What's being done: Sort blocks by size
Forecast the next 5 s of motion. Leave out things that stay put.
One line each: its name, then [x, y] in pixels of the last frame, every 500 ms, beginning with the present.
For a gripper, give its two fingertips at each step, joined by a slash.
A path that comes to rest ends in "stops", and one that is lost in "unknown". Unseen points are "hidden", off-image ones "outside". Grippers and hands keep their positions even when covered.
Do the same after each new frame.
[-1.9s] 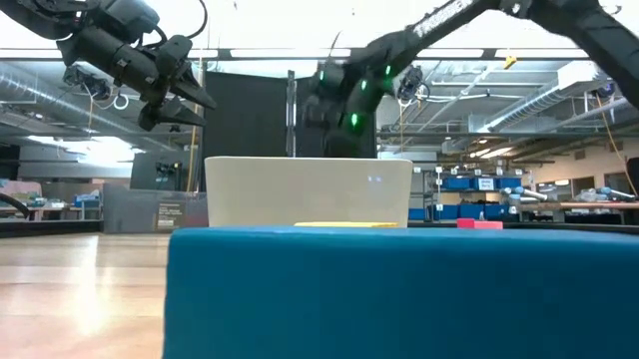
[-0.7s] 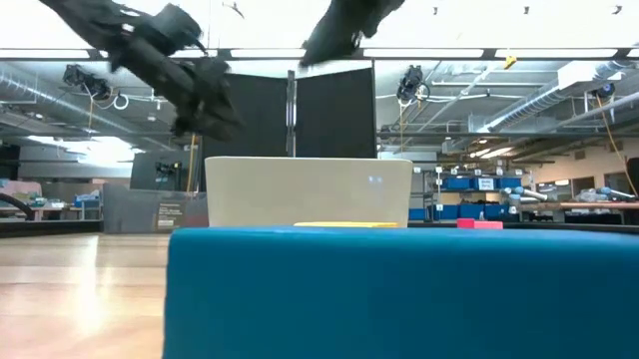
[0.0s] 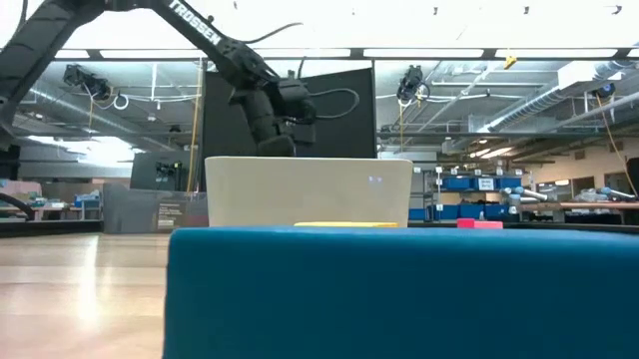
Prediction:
robot's left gripper: [292, 198]/[292, 197] [303, 216]/[302, 218] [307, 229]/[307, 230] [294, 188]/[296, 188] [191, 157]/[197, 158] [155, 184]/[169, 189] [150, 129]/[161, 123] [82, 89]/[55, 61] [58, 89]/outside [112, 82]/[66, 55] [127, 72]/[82, 42]
robot's right gripper: outside outside outside outside outside outside outside/[367, 15] outside/[355, 11] [495, 116]/[483, 132] [632, 184]/outside outside

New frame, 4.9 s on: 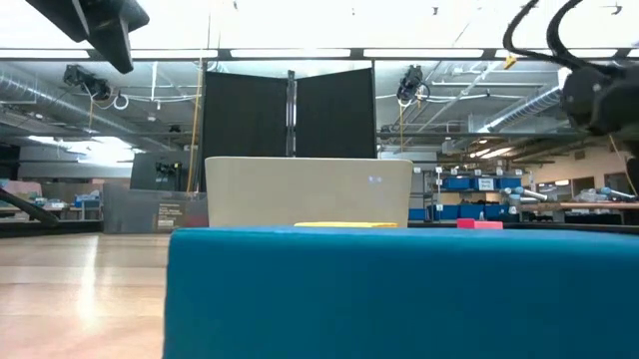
robot's left gripper: [127, 72]/[82, 42] [128, 72]/[84, 42] [136, 66]/[97, 32] [127, 67]/[91, 28] outside outside outside outside outside outside outside
robot's right gripper: outside outside [489, 129]/[495, 133] [340, 149]/[348, 153] [307, 97]/[322, 119] [307, 96]/[320, 114] stops

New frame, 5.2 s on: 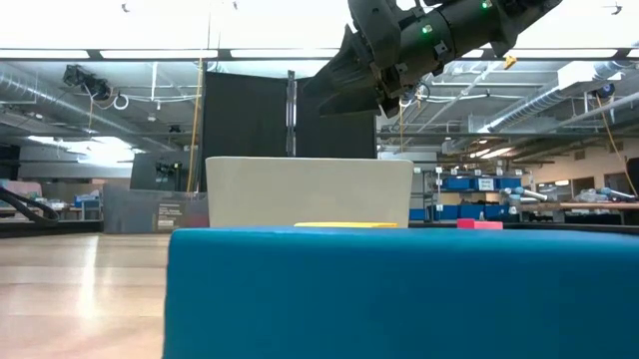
large yellow block: hidden hidden [207, 106] [297, 162] hidden hidden hidden hidden hidden hidden hidden
small red cube: [465, 225] [465, 225] [465, 225] [465, 225] [465, 225] [465, 225] [464, 225] [462, 225] hidden [292, 132] [246, 139]
robot's left gripper: outside outside [225, 104]/[226, 101] [299, 168]/[307, 165] [306, 145]/[329, 127] [280, 76]/[296, 53] [268, 62]/[280, 38] [266, 62]/[278, 38] [260, 53]/[270, 24] outside outside
robot's right gripper: [306, 94]/[318, 111] [305, 89]/[317, 107] outside/[337, 20] [417, 88]/[422, 98] [439, 159]/[462, 159] [443, 210]/[474, 207] [445, 225]/[476, 221] [450, 233]/[475, 230] [442, 232]/[456, 230] [321, 144]/[333, 150] [227, 127]/[237, 135]

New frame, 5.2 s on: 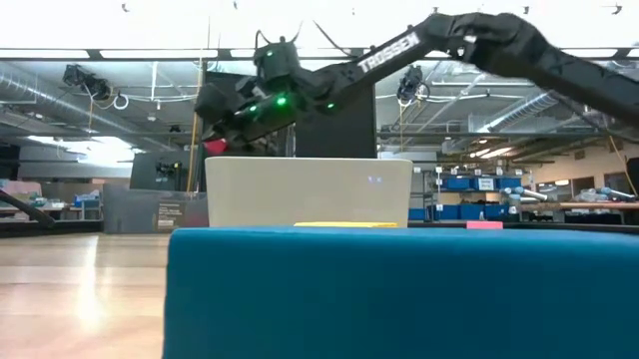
robot's left gripper: outside outside outside outside [118, 94]/[101, 51] outside outside outside [48, 195]/[40, 195] [297, 84]/[301, 81] [302, 126]/[316, 116]
robot's right gripper: [208, 134]/[218, 142] [197, 152]/[211, 164] [173, 108]/[198, 133] [232, 79]/[249, 93] [354, 33]/[363, 50] [385, 25]/[392, 45] [384, 23]/[391, 44] [383, 17]/[390, 39] [383, 20]/[391, 40] [383, 14]/[391, 35] [383, 14]/[391, 36]

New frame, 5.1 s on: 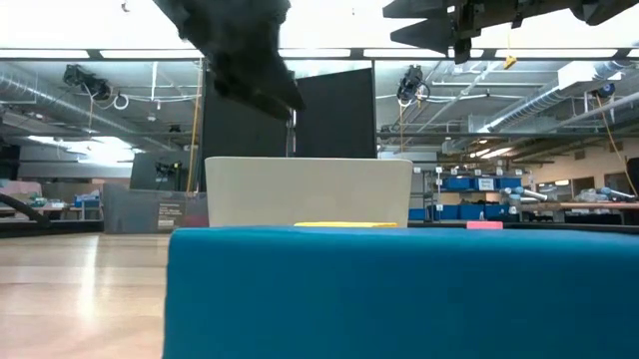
small green block: hidden hidden hidden hidden hidden hidden hidden [522, 154] [305, 81] [212, 117] [189, 159]
robot's left gripper: [291, 120]/[302, 109] [201, 69]/[198, 48] [179, 14]/outside [187, 10]/outside [190, 4]/outside [190, 4]/outside [190, 4]/outside outside outside outside outside
robot's right gripper: [384, 14]/[391, 36] [377, 39]/[384, 60] [487, 128]/[466, 150] outside/[618, 154] outside outside outside [629, 194]/[554, 191] [270, 63]/[274, 67] [195, 98]/[206, 104] [184, 135]/[197, 144]

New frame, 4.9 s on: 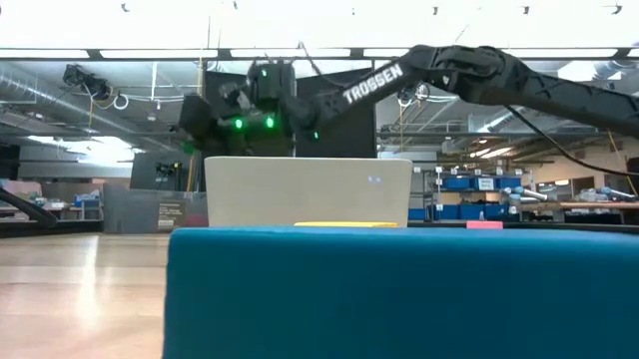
robot's left gripper: outside outside outside [69, 115]/[49, 93] outside outside outside [129, 150]/[131, 154] [159, 153]/[170, 156] [172, 167]/[202, 169] [252, 111]/[273, 91]
robot's right gripper: [181, 129]/[193, 137] [180, 115]/[201, 132] [225, 57]/[237, 69] [345, 12]/[351, 25] [397, 1]/[403, 21] [398, 2]/[403, 23] outside/[404, 18] outside/[404, 17] outside/[407, 20] [410, 4]/[411, 29] [428, 74]/[428, 90]

